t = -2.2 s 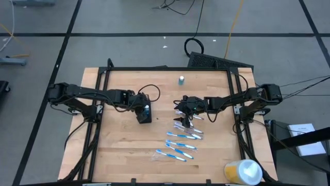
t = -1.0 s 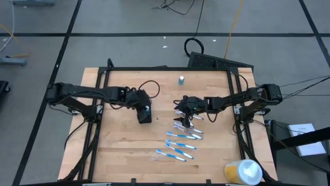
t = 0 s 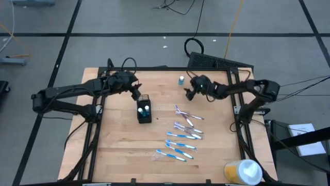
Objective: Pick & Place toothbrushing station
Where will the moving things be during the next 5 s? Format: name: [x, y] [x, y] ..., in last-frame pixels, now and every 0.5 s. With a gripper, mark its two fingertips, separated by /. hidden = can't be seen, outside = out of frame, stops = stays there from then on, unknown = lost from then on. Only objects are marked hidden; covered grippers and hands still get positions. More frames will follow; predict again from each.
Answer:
small blue bottle with white cap: [181, 81] [181, 81] [181, 81] [181, 82] [180, 83] [180, 85] [179, 86] [174, 93] [171, 104] stops
robot's left gripper: [138, 79]/[141, 83] [135, 74]/[139, 78] [136, 75]/[140, 80] [136, 75]/[140, 79] [136, 75]/[140, 79] [136, 75]/[140, 79] [139, 76]/[142, 81] [158, 86]/[159, 91] [169, 98]/[169, 103] [170, 101]/[170, 106] [170, 101]/[171, 106]
robot's right gripper: [184, 89]/[190, 82] [179, 86]/[183, 80] [177, 89]/[180, 82] [176, 91]/[179, 84] [176, 92]/[178, 85] [176, 91]/[177, 86] [176, 90]/[177, 88] [170, 96]/[171, 94] [167, 108]/[167, 105] stops

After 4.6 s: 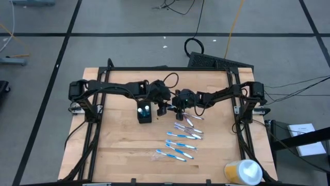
small blue bottle with white cap: [171, 106] [170, 106] [170, 106] [166, 102] [155, 97] [144, 102] [141, 103] [141, 104] [142, 106] stops
robot's left gripper: [170, 101]/[170, 106] [170, 101]/[171, 106] [171, 101]/[171, 106] [170, 99]/[171, 102] [154, 90]/[155, 93] [143, 96]/[145, 99] [141, 98]/[143, 101] [142, 99]/[143, 102] [142, 101]/[144, 103] [142, 102]/[143, 104] [143, 103]/[145, 106]
robot's right gripper: [167, 109]/[167, 106] [167, 108]/[167, 105] [167, 108]/[167, 105] [168, 109]/[168, 105] [172, 107]/[173, 100] [174, 105]/[175, 97] stops

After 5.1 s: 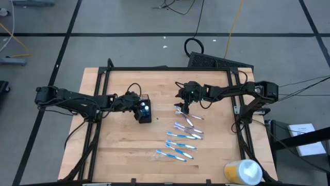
robot's left gripper: [144, 103]/[145, 106] [144, 102]/[146, 106] [144, 102]/[146, 106] [143, 98]/[146, 102] [136, 90]/[138, 95] [126, 85]/[127, 90] stops
robot's right gripper: [174, 105]/[175, 97] [174, 105]/[175, 97] [174, 105]/[175, 97] [174, 105]/[175, 97] [179, 105]/[180, 97] [194, 117]/[195, 109] [193, 117]/[195, 110] [192, 119]/[193, 113] stops

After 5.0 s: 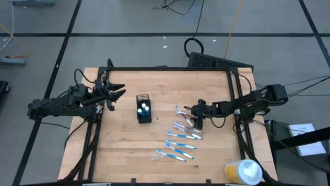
purple and white toothbrush: [190, 115] [190, 115] [189, 115] [188, 112] [182, 105] [178, 100] stops
robot's left gripper: [126, 85]/[127, 90] [126, 85]/[127, 90] [126, 85]/[127, 90] [126, 85]/[127, 90] [126, 85]/[127, 90] [126, 85]/[127, 90] [126, 85]/[127, 90] [125, 81]/[126, 86] [133, 76]/[136, 80] [158, 89]/[159, 94] [170, 91]/[172, 100]
robot's right gripper: [190, 119]/[191, 114] [191, 118]/[191, 115] [191, 116]/[191, 116] [189, 112]/[189, 112] [179, 104]/[179, 104] [177, 101]/[177, 100] [177, 98]/[177, 97] [177, 102]/[177, 102] stops

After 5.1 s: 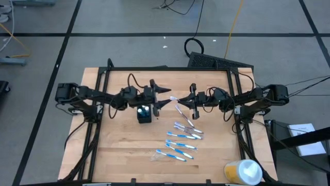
purple and white toothbrush: [179, 101] [179, 101] [179, 101] [179, 101] [174, 97] [163, 92] [149, 89] [137, 90] [135, 92] [136, 94] [139, 95]
robot's left gripper: [171, 90]/[172, 99] [176, 95]/[177, 105] [177, 93]/[178, 102] [177, 95]/[178, 99] [177, 96]/[177, 97] [161, 83]/[161, 84] [149, 83]/[150, 84] [134, 82]/[134, 82] [133, 85]/[133, 86] [136, 87]/[136, 88] [139, 89]/[140, 89]

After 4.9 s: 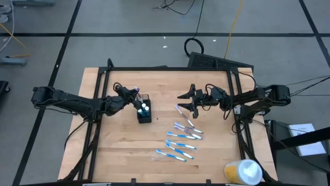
robot's left gripper: [139, 89]/[139, 89] [139, 89]/[140, 89] [137, 87]/[141, 90] [136, 87]/[142, 91] [136, 89]/[141, 93] [135, 89]/[141, 93] [129, 87]/[134, 91] [125, 82]/[130, 86] [126, 82]/[131, 86] [129, 84]/[134, 88] [129, 83]/[134, 87]
robot's right gripper: [178, 103]/[177, 98] [178, 103]/[177, 98] [178, 104]/[177, 98] [178, 104]/[177, 98] [178, 104]/[177, 98] [178, 104]/[177, 98] [178, 104]/[177, 98] [179, 105]/[181, 100] [181, 114]/[183, 109] [177, 113]/[179, 108] [179, 112]/[179, 111]

